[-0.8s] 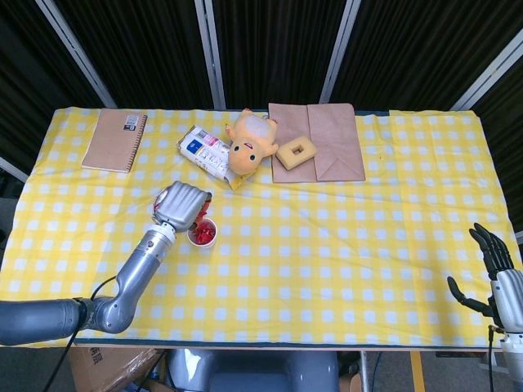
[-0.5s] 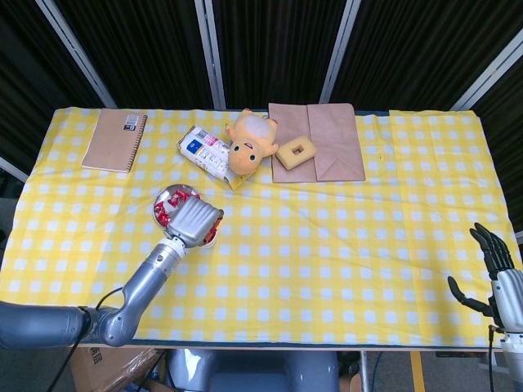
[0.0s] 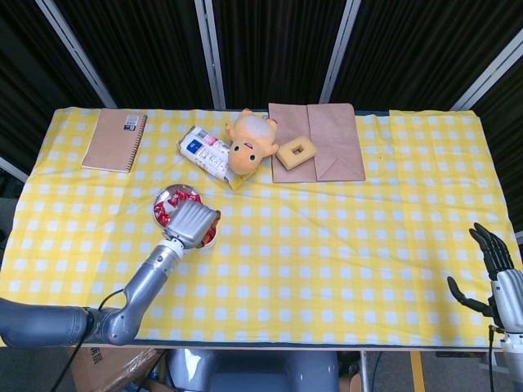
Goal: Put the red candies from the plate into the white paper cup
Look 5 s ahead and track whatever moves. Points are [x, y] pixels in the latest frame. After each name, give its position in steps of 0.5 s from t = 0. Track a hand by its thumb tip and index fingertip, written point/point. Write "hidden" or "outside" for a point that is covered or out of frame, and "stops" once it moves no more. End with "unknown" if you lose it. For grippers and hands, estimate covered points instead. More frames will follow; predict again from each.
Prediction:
red wrapped candy: hidden hidden [174, 220] [174, 220] hidden hidden hidden hidden [191, 221] [198, 226] [199, 227]
left robot hand: [203, 243]/[214, 225] [198, 231]/[208, 205] [178, 220]/[187, 194] [169, 219]/[175, 198] [176, 222]/[181, 206] [183, 224]/[190, 210] [184, 223]/[189, 212] [184, 222]/[190, 208] [189, 225]/[196, 212] [195, 230]/[201, 220] [197, 233]/[203, 220]

